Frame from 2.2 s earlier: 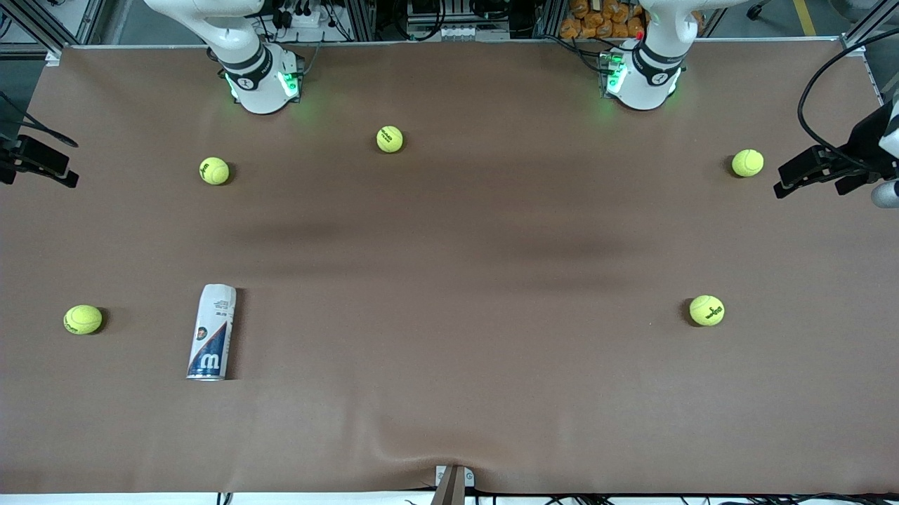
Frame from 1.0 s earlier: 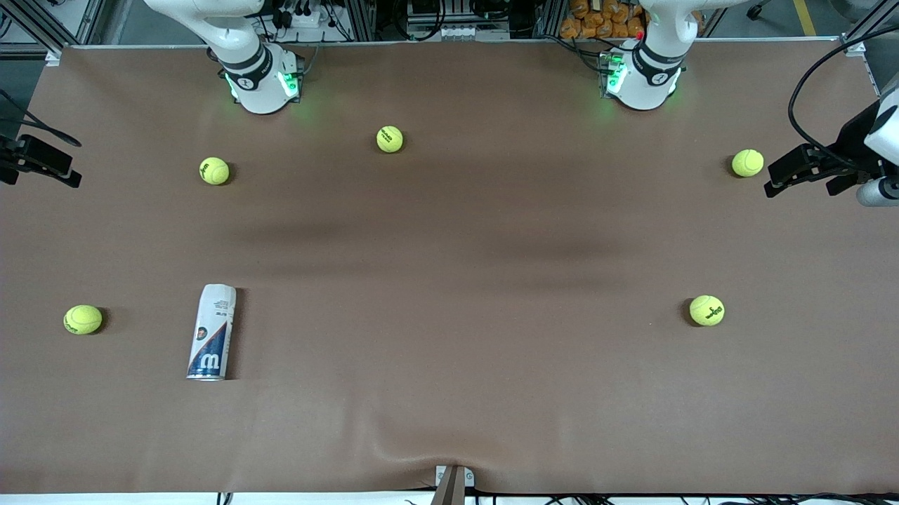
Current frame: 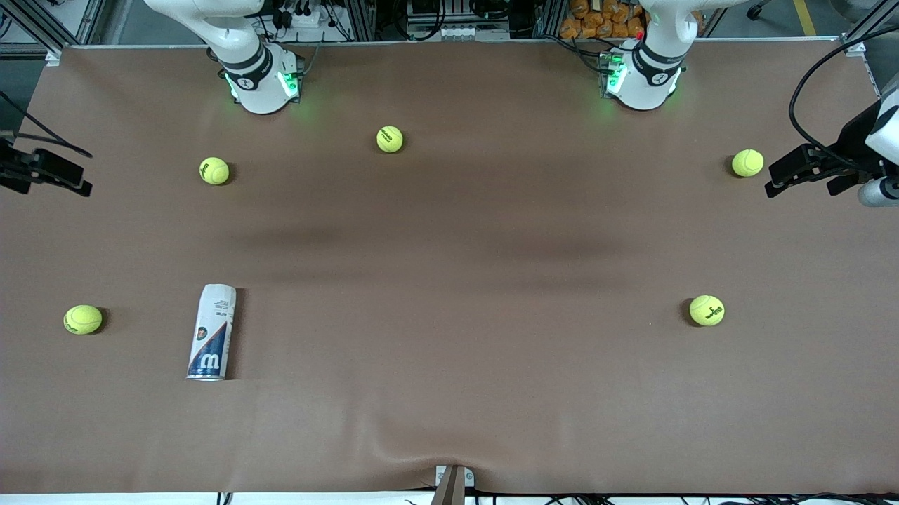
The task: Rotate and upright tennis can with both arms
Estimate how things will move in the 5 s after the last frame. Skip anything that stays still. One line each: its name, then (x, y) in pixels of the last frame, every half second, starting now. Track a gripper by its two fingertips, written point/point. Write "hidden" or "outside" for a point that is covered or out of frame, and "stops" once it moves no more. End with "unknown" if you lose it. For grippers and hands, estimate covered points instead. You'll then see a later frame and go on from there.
white and blue tennis can: (212, 332) (212, 332) (212, 332) (212, 332) (212, 332) (212, 332) (212, 332) (210, 331) (221, 331) (236, 330) (251, 329)
robot's right gripper: (33, 189)/(89, 191) (98, 228)/(148, 227) (139, 276)/(185, 274) (181, 321)/(222, 318) (172, 323)/(211, 321) (181, 326)/(219, 325) (186, 323)/(223, 321) (175, 322)/(211, 319) (200, 322)/(235, 318) (203, 326)/(239, 320) (214, 325)/(243, 320)

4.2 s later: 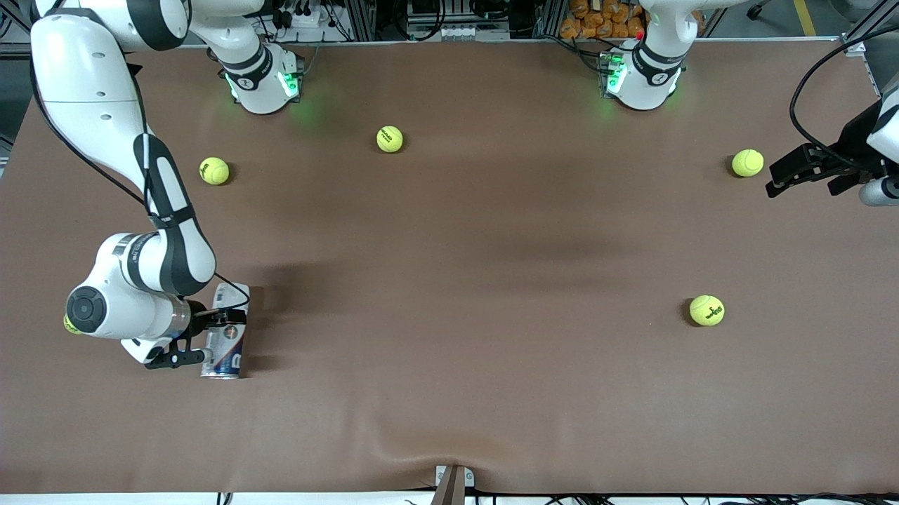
white and blue tennis can: (226, 331) (242, 330) (257, 328) (297, 322) (405, 286) (447, 267) (455, 269) stops
robot's left gripper: (771, 193)/(829, 190) (771, 192)/(828, 190) (771, 192)/(828, 189) (771, 192)/(828, 189) (771, 192)/(828, 189) (771, 192)/(828, 189) (771, 192)/(828, 189) (769, 191)/(827, 189) (766, 191)/(824, 189) (740, 203)/(795, 203) (670, 224)/(711, 226)
robot's right gripper: (206, 324)/(241, 319) (206, 325)/(241, 319) (225, 327)/(249, 320) (280, 318)/(293, 307) (397, 294)/(401, 278) (444, 278)/(445, 261) (445, 281)/(446, 247) (390, 290)/(400, 251) (232, 324)/(266, 285) (112, 288)/(159, 254) (86, 215)/(141, 197)

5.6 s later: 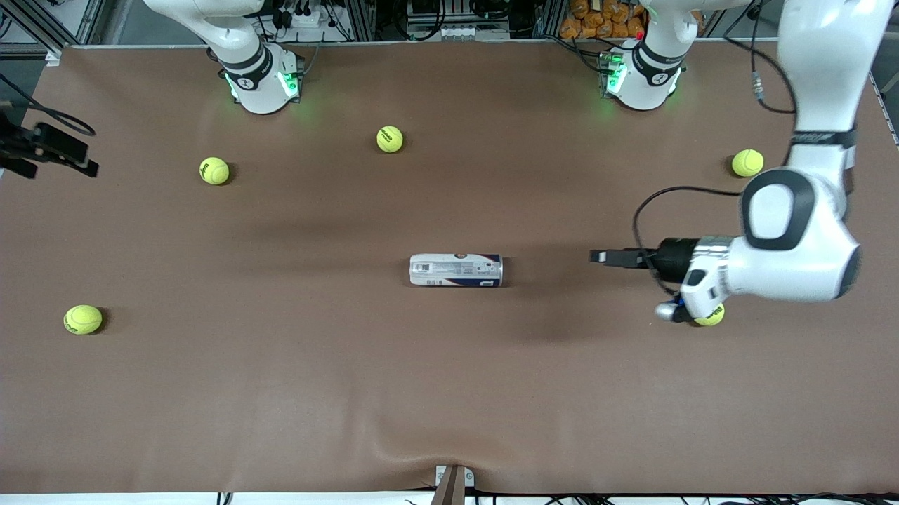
white and blue tennis can: (457, 269) (457, 269) (457, 269) (457, 269) (457, 269) (455, 270) (438, 272) (431, 261) (434, 248) (447, 237) (451, 233)
robot's left gripper: (588, 257)/(614, 256) (556, 274)/(575, 275) (515, 275)/(527, 277) (497, 268)/(510, 271) (492, 269)/(500, 272) (483, 269)/(487, 270) (458, 270)/(458, 270) (428, 258)/(430, 258) (420, 235)/(422, 234) (432, 217)/(434, 217) (432, 219)/(434, 219)
robot's right gripper: (37, 172)/(93, 171) (31, 165)/(87, 169) (34, 165)/(90, 170) (38, 169)/(94, 173) (50, 179)/(107, 181) (54, 180)/(111, 182) stops

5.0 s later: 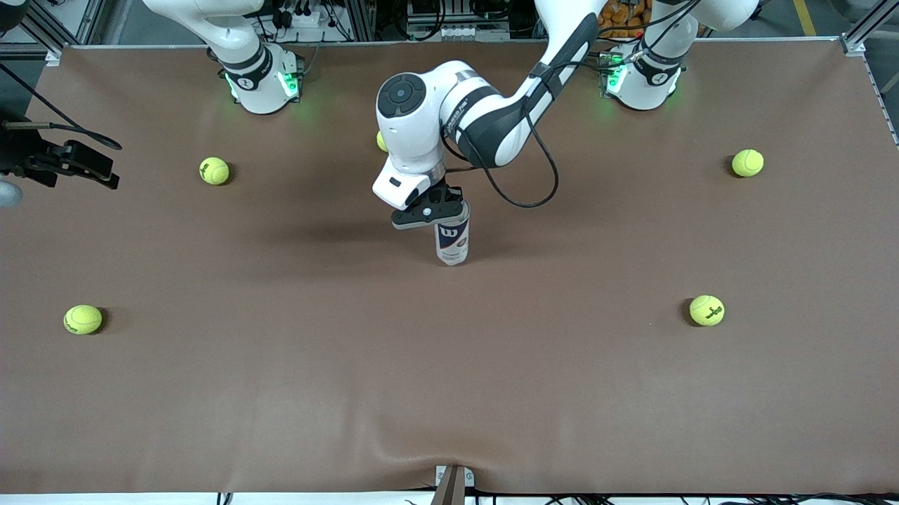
robot's left gripper: (432, 219)/(434, 219) (433, 221)/(435, 221) (431, 224)/(442, 223) (430, 229)/(444, 227) (418, 233)/(441, 229) (405, 227)/(448, 222) (438, 221)/(487, 211) (533, 221)/(587, 207) (674, 214)/(736, 201) (776, 216)/(844, 209) (772, 217)/(838, 212)

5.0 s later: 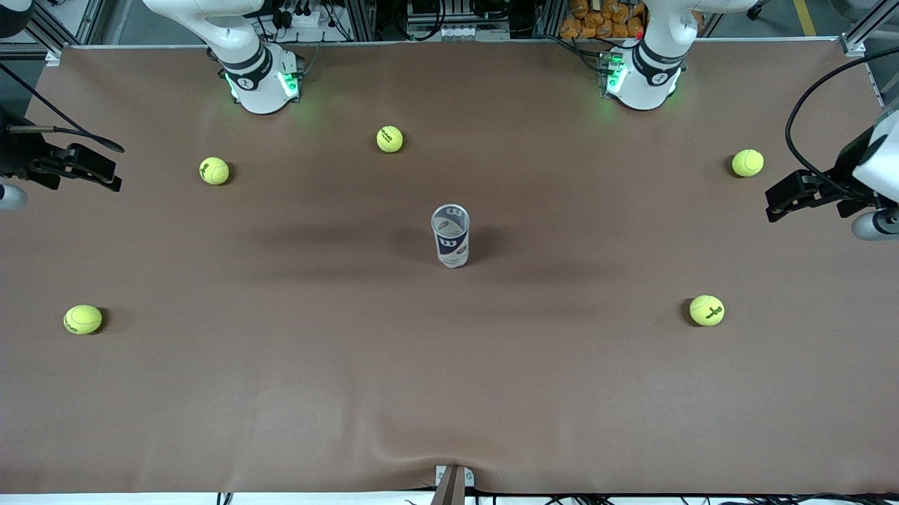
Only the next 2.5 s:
robot's left gripper: (772, 217)/(838, 212) (784, 217)/(842, 213) (760, 203)/(819, 202) (756, 190)/(813, 188) stops

